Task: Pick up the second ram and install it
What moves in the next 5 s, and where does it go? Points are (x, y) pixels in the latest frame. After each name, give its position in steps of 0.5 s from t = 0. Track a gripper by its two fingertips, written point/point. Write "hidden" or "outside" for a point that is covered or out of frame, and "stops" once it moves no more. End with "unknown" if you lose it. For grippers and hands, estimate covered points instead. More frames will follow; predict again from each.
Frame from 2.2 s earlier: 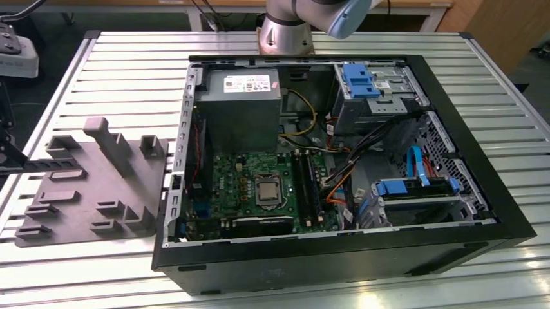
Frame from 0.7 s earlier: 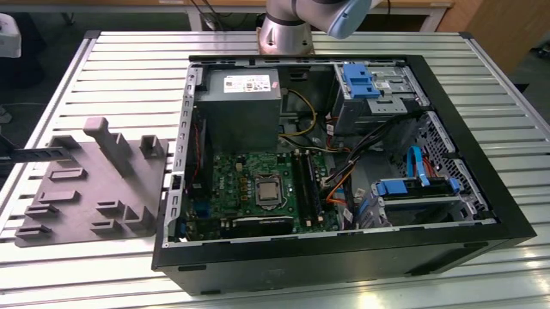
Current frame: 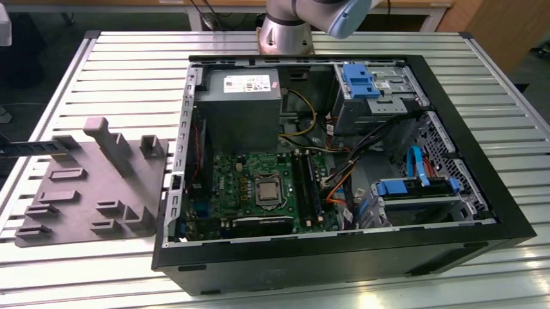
RAM stick: (9, 149) (4, 143) (1, 138) (0, 133) (0, 128) (0, 122) (0, 115) stops

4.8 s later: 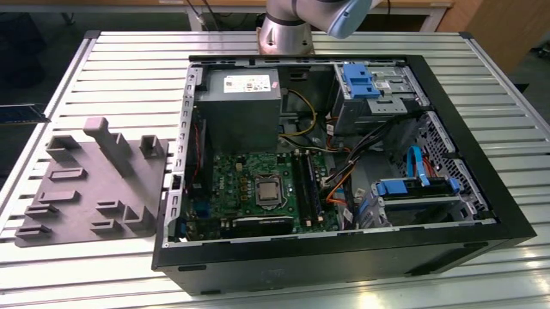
RAM stick: (0, 115) (0, 114) (0, 114) (0, 114) (0, 114) (2, 114) (5, 114) (9, 114) (12, 114) (15, 114) (18, 114)
gripper: outside outside outside outside outside outside outside outside outside outside (2, 107)/(1, 108)

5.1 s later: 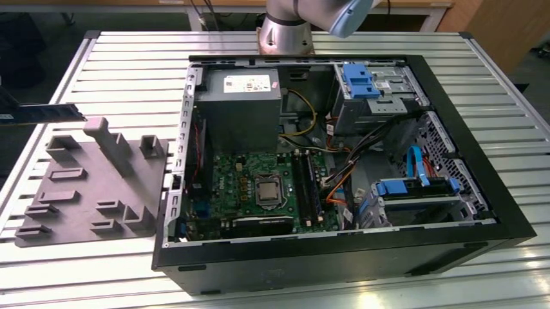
RAM stick: (19, 114) (22, 114) (25, 114) (27, 114) (30, 114) (32, 113) (34, 113) (36, 113) (38, 113) (41, 113) (43, 113)
gripper: (2, 107)/(2, 108) (6, 107)/(5, 108) (9, 107)/(8, 108) (12, 107)/(11, 108) (15, 107)/(14, 108) (17, 107)/(17, 108) (18, 107)/(18, 108) (20, 107)/(20, 108) (23, 106)/(23, 107) (26, 106)/(26, 107) (30, 106)/(29, 107)

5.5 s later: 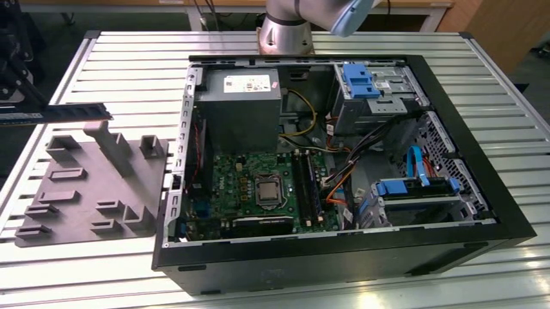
RAM stick: (46, 113) (50, 113) (54, 113) (58, 113) (63, 113) (68, 112) (72, 112) (75, 112) (80, 112) (84, 112) (88, 112)
gripper: (33, 106)/(33, 107) (37, 106)/(36, 107) (41, 106)/(41, 107) (46, 106)/(46, 107) (52, 106)/(52, 107) (57, 105)/(57, 106) (61, 105)/(61, 106) (66, 105)/(66, 106) (71, 105)/(70, 106) (76, 105)/(75, 106) (80, 105)/(80, 106)

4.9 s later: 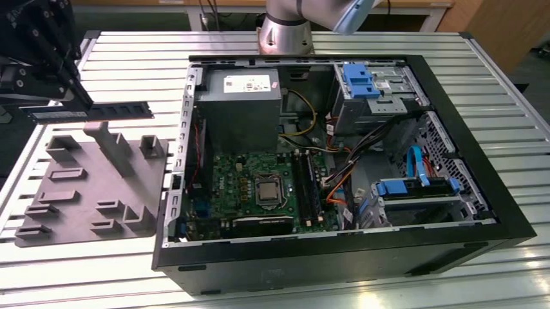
RAM stick: (87, 112) (92, 112) (98, 112) (103, 112) (108, 112) (113, 112) (118, 112) (124, 112) (129, 113) (135, 113) (141, 114)
gripper: (79, 105)/(79, 106) (85, 105)/(84, 106) (90, 105)/(89, 105) (95, 104)/(95, 105) (100, 104)/(100, 105) (105, 104)/(105, 105) (110, 104)/(110, 105) (115, 104)/(115, 105) (121, 104)/(120, 105) (126, 105)/(126, 106) (133, 106)/(133, 107)

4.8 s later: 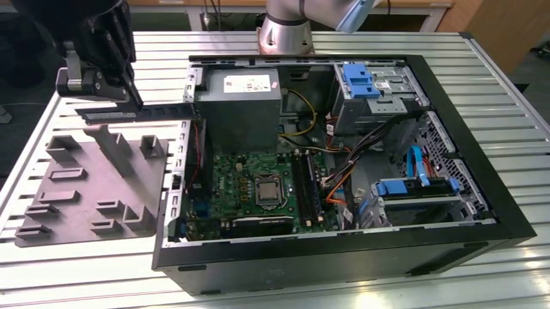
RAM stick: (138, 113) (145, 115) (152, 116) (160, 117) (169, 117) (177, 117) (185, 116) (192, 115) (198, 114) (203, 114) (209, 113)
gripper: (130, 106)/(130, 107) (137, 107)/(137, 108) (145, 109)/(145, 110) (153, 109)/(153, 110) (162, 110)/(162, 111) (170, 110)/(170, 111) (179, 109)/(179, 110) (186, 108)/(186, 109) (193, 107)/(193, 108) (199, 107)/(199, 107) (205, 106)/(205, 107)

